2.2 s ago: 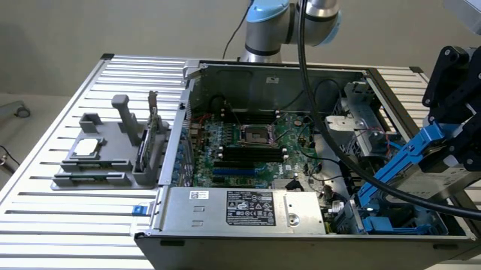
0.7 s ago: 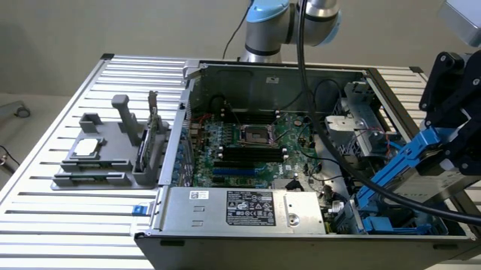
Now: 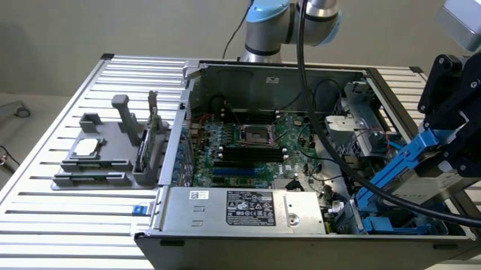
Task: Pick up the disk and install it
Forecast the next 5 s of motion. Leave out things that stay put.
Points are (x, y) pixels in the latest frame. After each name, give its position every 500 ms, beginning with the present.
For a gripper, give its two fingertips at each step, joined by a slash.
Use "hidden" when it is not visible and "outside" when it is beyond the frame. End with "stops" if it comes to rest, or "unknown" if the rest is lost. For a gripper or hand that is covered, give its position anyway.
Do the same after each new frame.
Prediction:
hard disk in blue caddy: (413, 176) (413, 177) (412, 177) (412, 178) (412, 179) (412, 180) (413, 180) (412, 181) (411, 183) (410, 185) (409, 188)
gripper: (411, 160)/(420, 177) (411, 160)/(420, 178) (411, 161)/(420, 178) (411, 161)/(419, 179) (411, 162)/(421, 180) (412, 163)/(421, 181) (412, 164)/(421, 182) (411, 165)/(420, 183) (410, 167)/(419, 184) (408, 168)/(418, 186) (407, 170)/(416, 188)

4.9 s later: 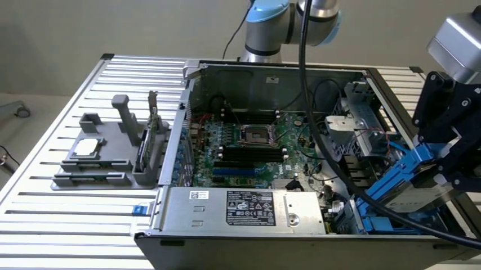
hard disk in blue caddy: (410, 187) (405, 193) (403, 195) (403, 195) (403, 195) (402, 195) (401, 194) (401, 194) (399, 193) stops
gripper: (407, 170)/(416, 187) (406, 171)/(415, 189) (403, 166)/(418, 195) (402, 168)/(417, 196) (400, 171)/(414, 199) (397, 175)/(411, 203) (398, 182)/(407, 199) (398, 181)/(406, 199) (397, 177)/(405, 194) stops

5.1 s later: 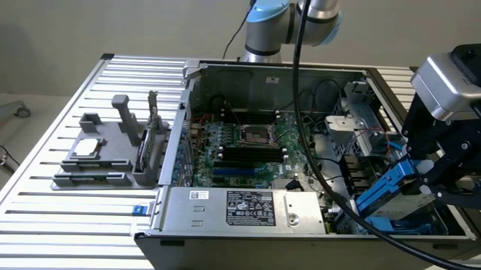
hard disk in blue caddy: (398, 191) (386, 204) (382, 208) stops
gripper: (397, 176)/(405, 193) (395, 170)/(408, 199) (395, 169)/(409, 201) (396, 178)/(403, 195) (398, 187)/(399, 189) (401, 188)/(401, 188) (403, 187)/(403, 188) (400, 190)/(400, 190) (397, 193)/(397, 193) (394, 196)/(394, 196) (391, 199)/(391, 199)

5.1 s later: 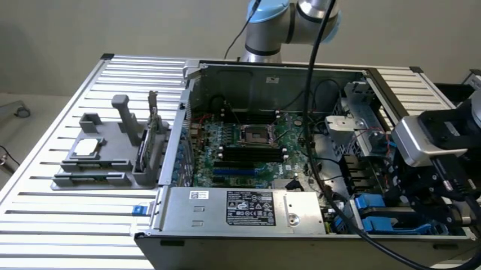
gripper: (391, 199)/(391, 200) (390, 201)/(390, 201) (389, 201)/(389, 202) (389, 201)/(389, 201) (394, 195)/(395, 196) (402, 188)/(402, 189) (406, 183)/(406, 184) stops

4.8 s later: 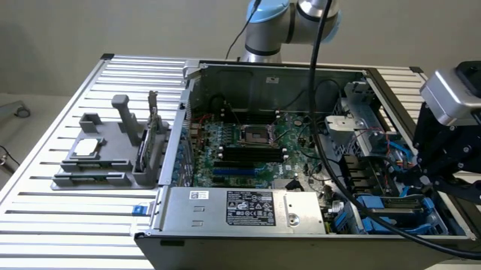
gripper: (407, 184)/(407, 184) (408, 184)/(408, 184) (409, 185)/(410, 186) (409, 182)/(412, 191) (411, 182)/(413, 192) (412, 183)/(413, 192) (413, 183)/(414, 193) (415, 184)/(415, 193) (416, 184)/(415, 193) stops

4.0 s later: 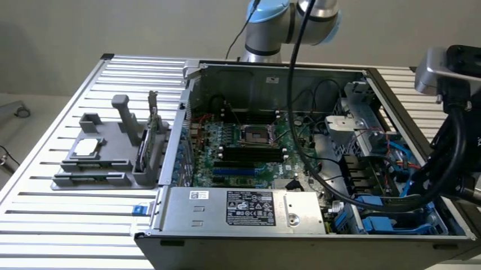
gripper: (416, 184)/(415, 193) (417, 185)/(416, 194) (419, 186)/(416, 194) (420, 187)/(417, 195) (421, 187)/(417, 195) (423, 186)/(416, 197) (424, 187)/(416, 197) (423, 190)/(418, 195) stops

